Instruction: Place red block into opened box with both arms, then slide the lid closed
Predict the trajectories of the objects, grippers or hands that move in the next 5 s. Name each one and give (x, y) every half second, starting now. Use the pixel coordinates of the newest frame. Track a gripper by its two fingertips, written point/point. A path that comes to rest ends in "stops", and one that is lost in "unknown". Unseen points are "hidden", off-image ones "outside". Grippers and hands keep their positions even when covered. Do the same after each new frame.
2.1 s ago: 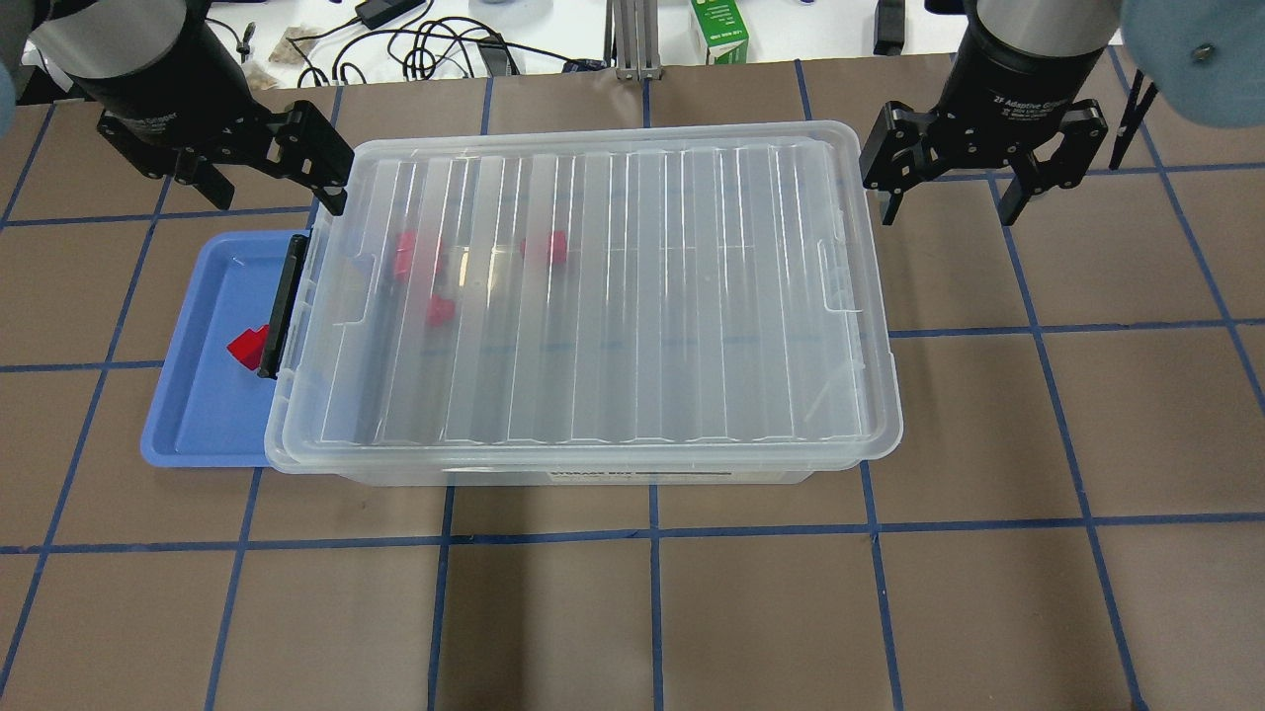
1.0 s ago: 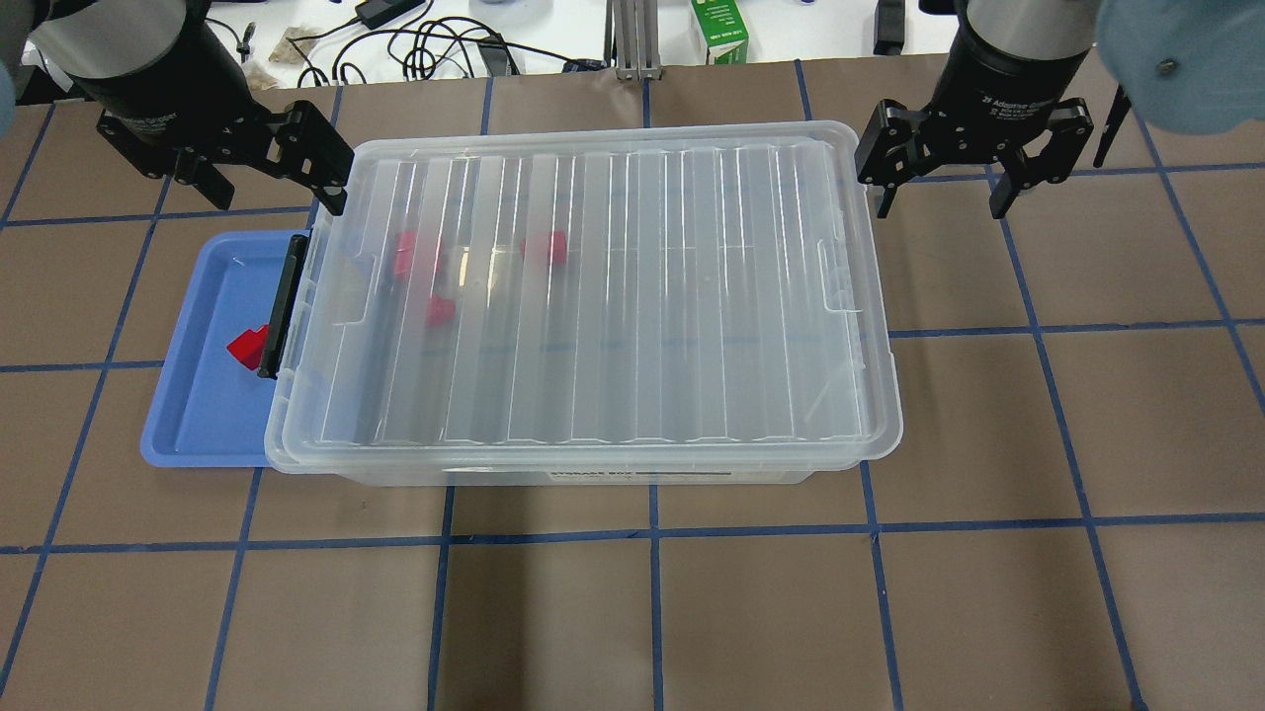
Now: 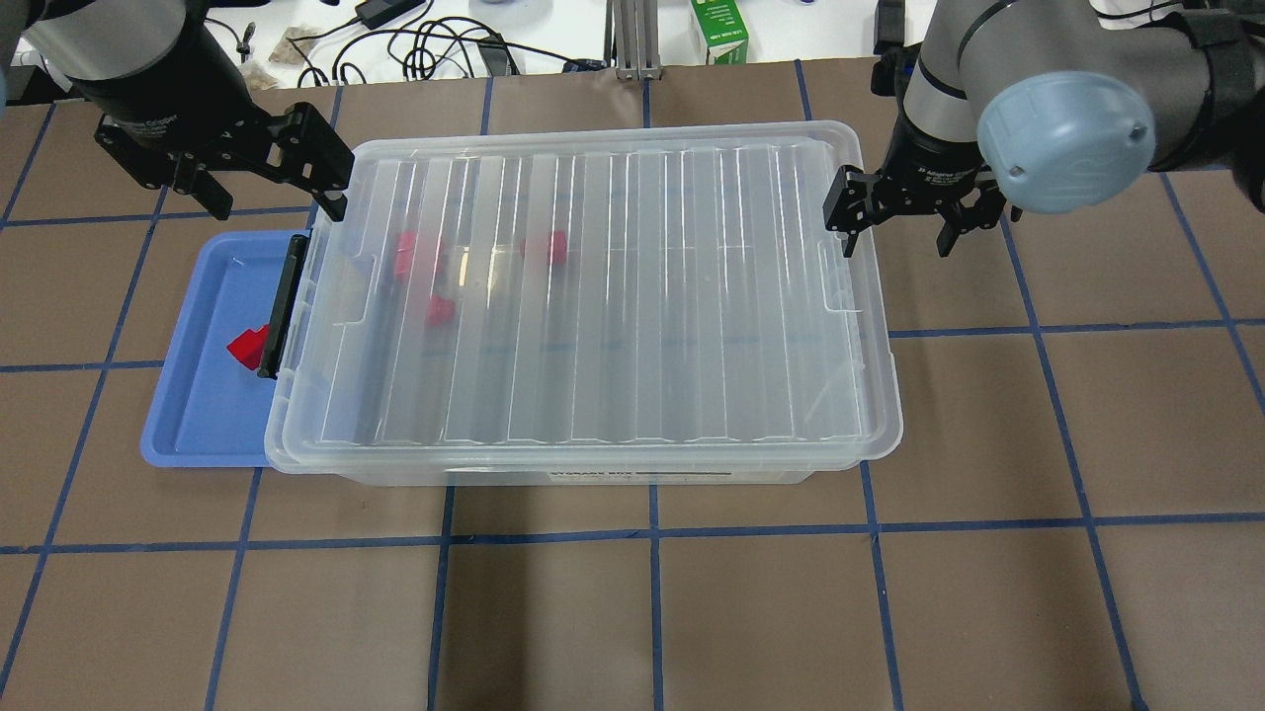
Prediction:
clear plastic box lid: (589, 296) (606, 295) (623, 294) (655, 293) (700, 291) (735, 290) (748, 290) (755, 288) stops
robot's left gripper: (233, 211)/(338, 211) (234, 219)/(340, 218) (233, 220)/(339, 218) (232, 219)/(338, 217) (231, 218)/(338, 216) (232, 218)/(338, 216) (233, 218)/(339, 216) (233, 218)/(339, 216) (234, 219)/(339, 217) (230, 219)/(336, 217) (186, 211)/(289, 212)
robot's right gripper: (852, 247)/(940, 247) (848, 272)/(932, 272) (864, 272)/(948, 273) (904, 263)/(988, 265) (956, 254)/(1041, 254) (987, 251)/(1074, 251) (1006, 252)/(1092, 250) (1008, 250)/(1095, 248) (1015, 251)/(1103, 248) (1026, 218)/(1119, 215) (1014, 189)/(1121, 193)

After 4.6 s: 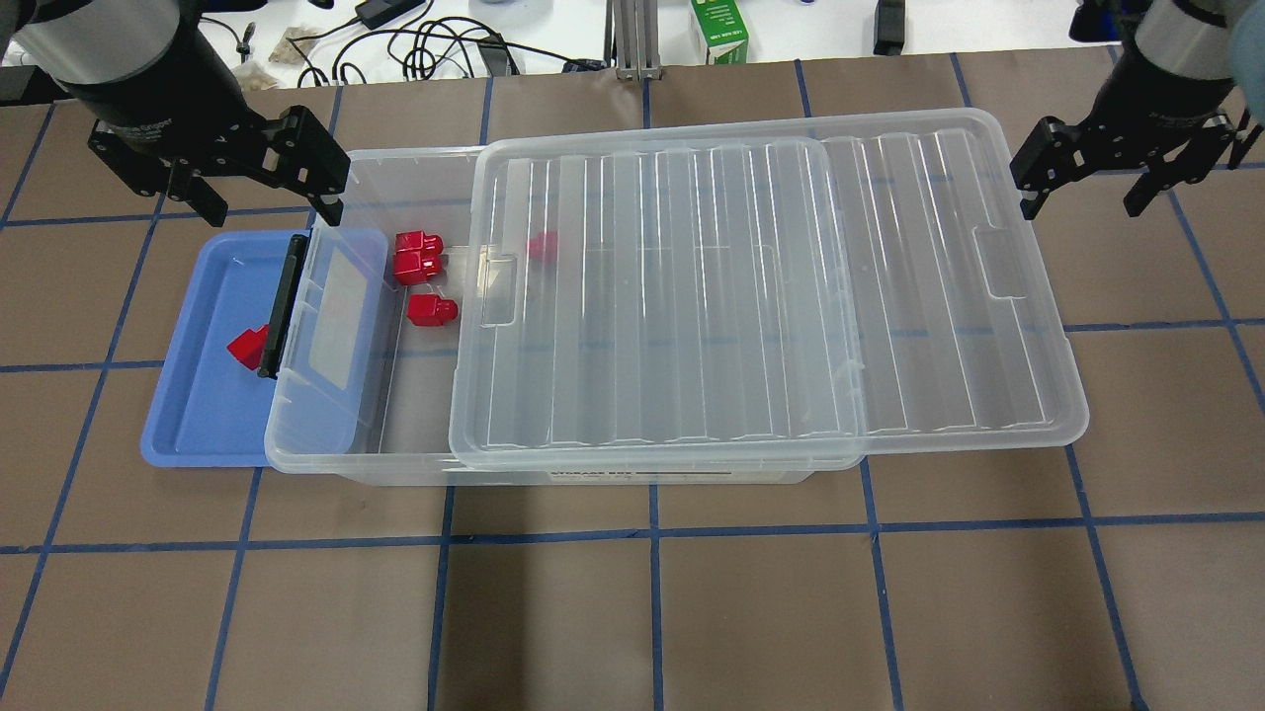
red block: (249, 348) (249, 348) (249, 348) (249, 348) (249, 348) (249, 348) (249, 348) (236, 331) (213, 302) (262, 273) (317, 244)
robot's left gripper: (227, 218)/(333, 216) (173, 212)/(273, 213) (105, 233)/(177, 250) (136, 264)/(192, 282) (194, 311)/(246, 327) (219, 332)/(268, 347) (231, 339)/(277, 352) (245, 340)/(265, 346) (213, 306)/(233, 311) (195, 233)/(223, 234) (308, 245)/(339, 244)
robot's right gripper: (1029, 211)/(1125, 209) (1000, 191)/(1108, 196) (935, 212)/(1043, 214) (930, 220)/(1039, 221) (926, 231)/(1036, 231) (923, 235)/(1031, 236) (923, 233)/(1031, 234) (918, 231)/(1028, 233) (900, 235)/(1010, 239) (903, 232)/(1014, 235) (911, 234)/(1022, 236)

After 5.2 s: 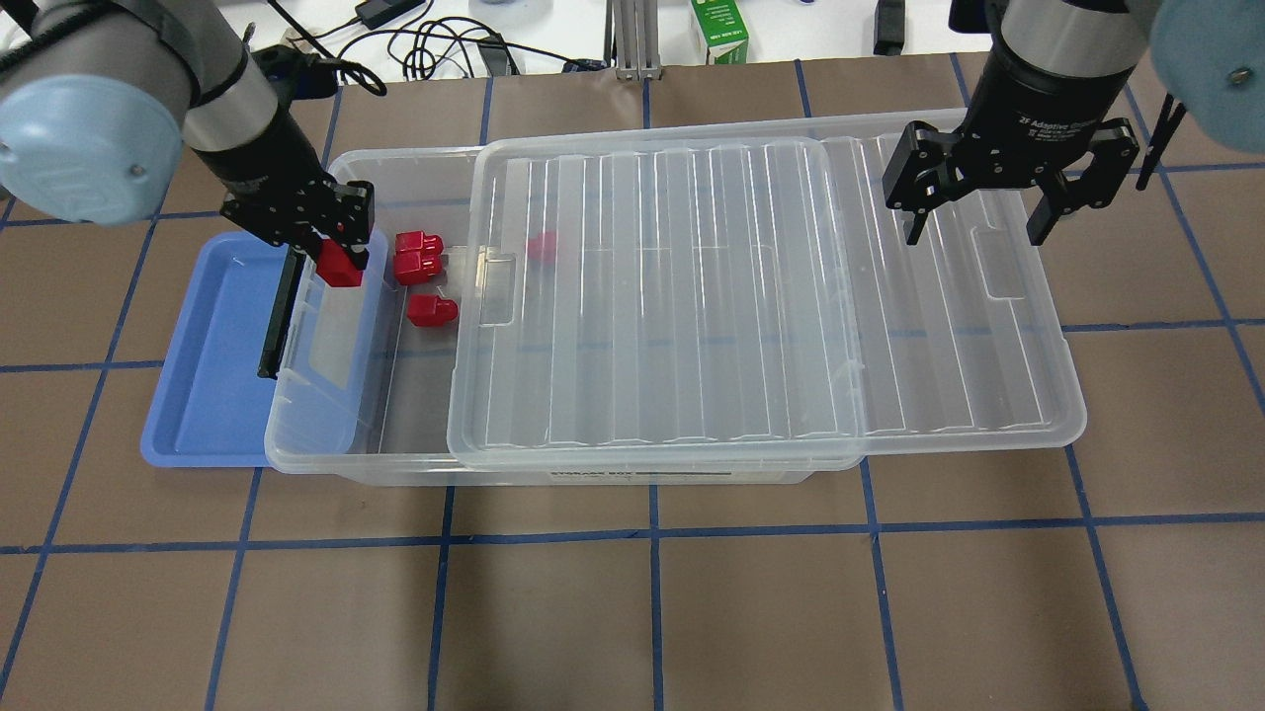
red block: (342, 263) (390, 309) (413, 341) (415, 354) (418, 363) (423, 371) (429, 376) (439, 383) stops
robot's left gripper: (333, 265)/(363, 264) (393, 315)/(421, 313) (404, 342)/(431, 341) (406, 356)/(432, 354) (410, 366)/(436, 365) (414, 372)/(440, 371) (417, 377)/(442, 375) (403, 376)/(451, 372) (373, 335)/(444, 330) (329, 263)/(413, 258) (267, 213)/(366, 212)
robot's right gripper: (915, 235)/(1027, 236) (917, 236)/(1030, 237) (917, 236)/(1029, 237) (917, 236)/(1029, 237) (917, 237)/(1030, 238) (917, 238)/(1029, 238) (918, 237)/(1030, 237) (929, 236)/(1041, 235) (939, 233)/(1052, 230) (988, 223)/(1103, 227) (1052, 224)/(1161, 226)

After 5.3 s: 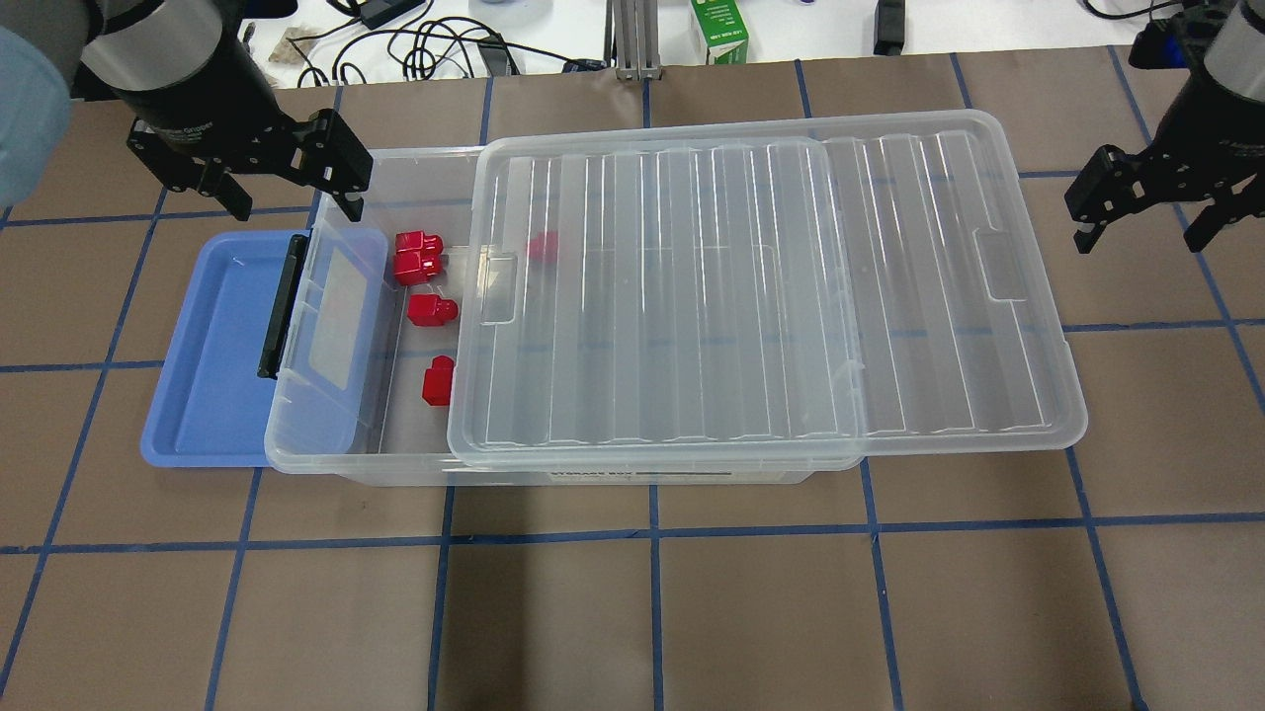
clear plastic box lid: (763, 288) (763, 288) (763, 288) (747, 289) (715, 290) (669, 293) (625, 295) (603, 297) (590, 298) stops
robot's right gripper: (1083, 244)/(1186, 243) (1075, 273)/(1169, 269) (1060, 290)/(1151, 287) (1042, 290)/(1130, 289) (1008, 288)/(1095, 289) (956, 289)/(1043, 291) (910, 294)/(996, 297) (892, 298)/(978, 300) (885, 300)/(971, 301) (888, 286)/(974, 287) (920, 216)/(1020, 216)

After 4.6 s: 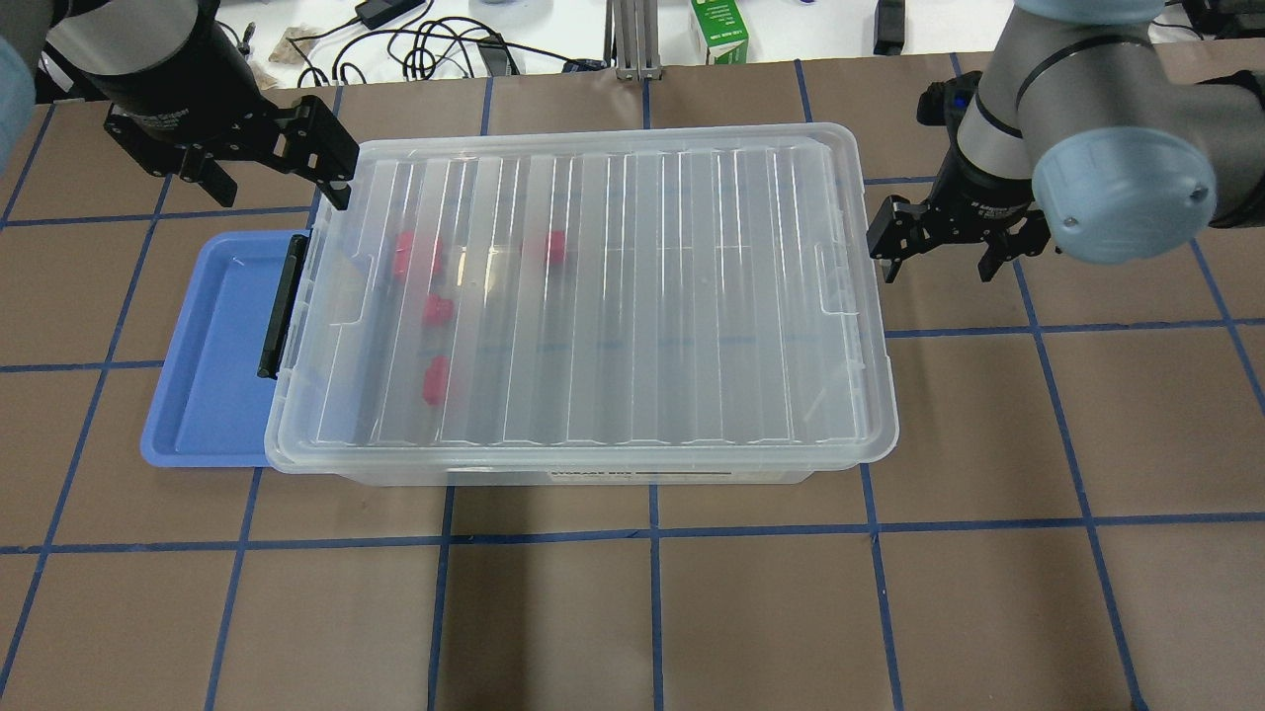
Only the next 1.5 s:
robot's right gripper: (892, 273)/(980, 273) (926, 210)/(1028, 209) (892, 226)/(998, 228) (895, 244)/(1002, 246)

